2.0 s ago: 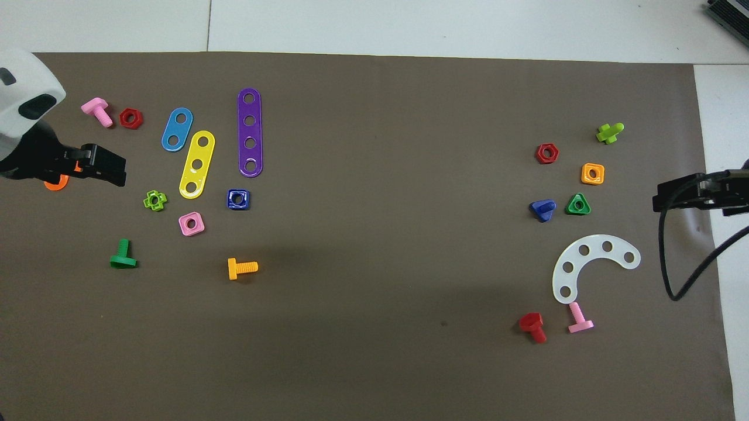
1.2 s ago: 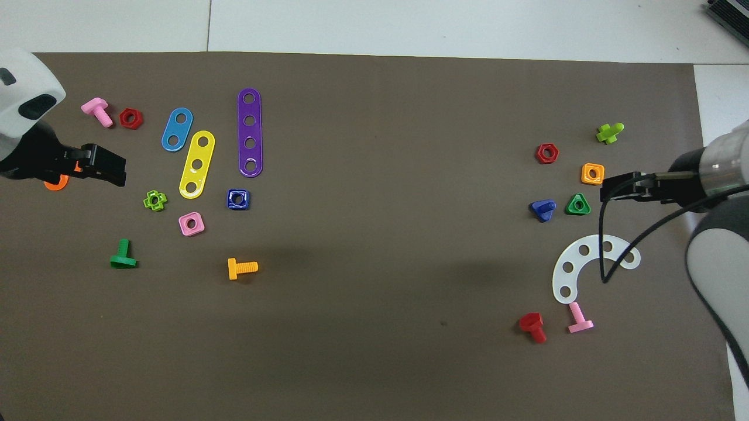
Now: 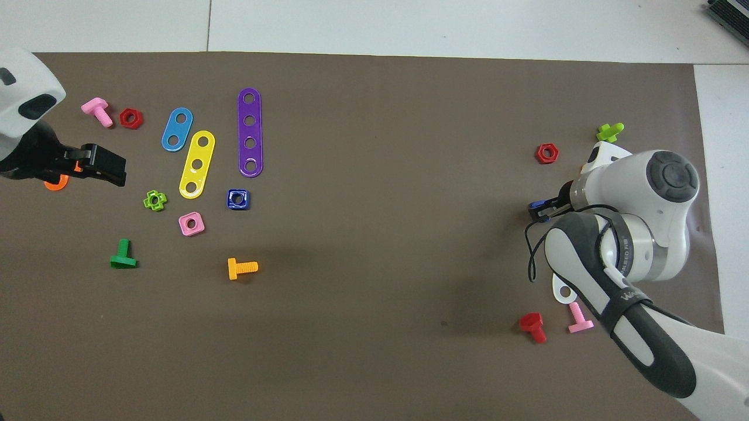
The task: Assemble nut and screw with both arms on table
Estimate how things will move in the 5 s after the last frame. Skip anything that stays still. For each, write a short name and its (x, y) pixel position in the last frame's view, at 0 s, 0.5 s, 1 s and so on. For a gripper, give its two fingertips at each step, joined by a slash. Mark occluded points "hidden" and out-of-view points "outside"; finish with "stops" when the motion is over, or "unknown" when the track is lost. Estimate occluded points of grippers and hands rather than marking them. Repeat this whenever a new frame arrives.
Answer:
blue triangular-head screw: (543, 209) (543, 209) (541, 205) (538, 198) hidden hidden hidden (371, 206) stops
robot's left gripper: (118, 178)/(55, 176) (118, 178)/(55, 176) (118, 178)/(55, 176) (118, 178)/(55, 176) (118, 178)/(55, 176) (117, 178)/(54, 176) (123, 183)/(61, 181) (166, 175)/(113, 175) (222, 174)/(178, 176) (252, 192)/(216, 193) (252, 201)/(220, 203)
robot's right gripper: (558, 203)/(535, 212) (555, 208)/(541, 213) (549, 209)/(542, 212) (527, 186)/(519, 187) (414, 189)/(405, 189) (383, 204)/(374, 204) (388, 205)/(361, 204) (519, 157)/(470, 147) (681, 176)/(623, 168) (716, 195)/(653, 186) (711, 199)/(648, 191)

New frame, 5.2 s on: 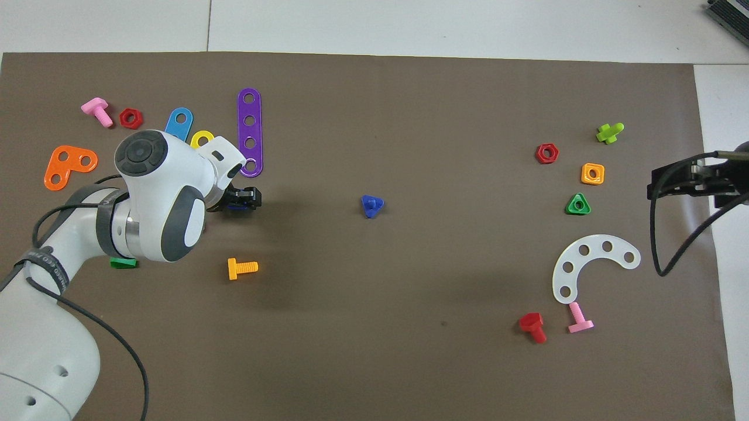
robot's left gripper: (252, 202)/(221, 203) (255, 203)/(228, 204) (250, 202)/(230, 203) (248, 200)/(229, 201) (256, 174)/(236, 175) (331, 175)/(310, 177) (371, 192)/(350, 194) (378, 197)/(357, 199) (380, 198)/(359, 200) (384, 201)/(363, 203) (382, 203)/(362, 206)

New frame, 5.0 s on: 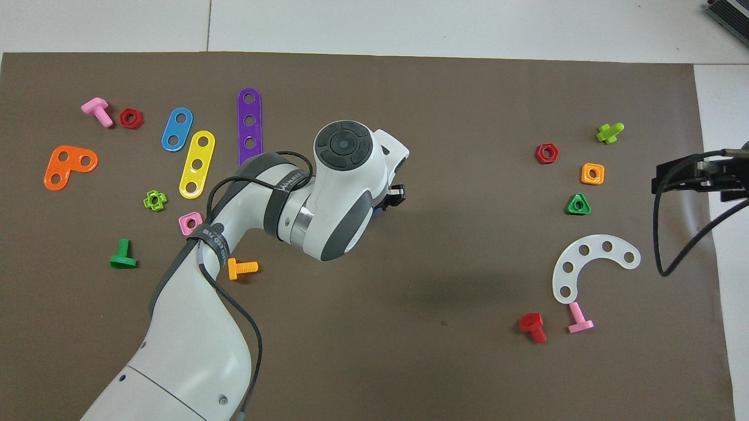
robot's left gripper: (382, 203)/(362, 206) (382, 205)/(361, 207) (381, 203)/(361, 206) (380, 204)/(360, 207) (387, 199)/(347, 205) (300, 134)/(256, 146) (164, 131)/(112, 132) (133, 146)/(73, 144) (128, 143)/(66, 142) (125, 147)/(62, 147) (122, 151)/(60, 150)

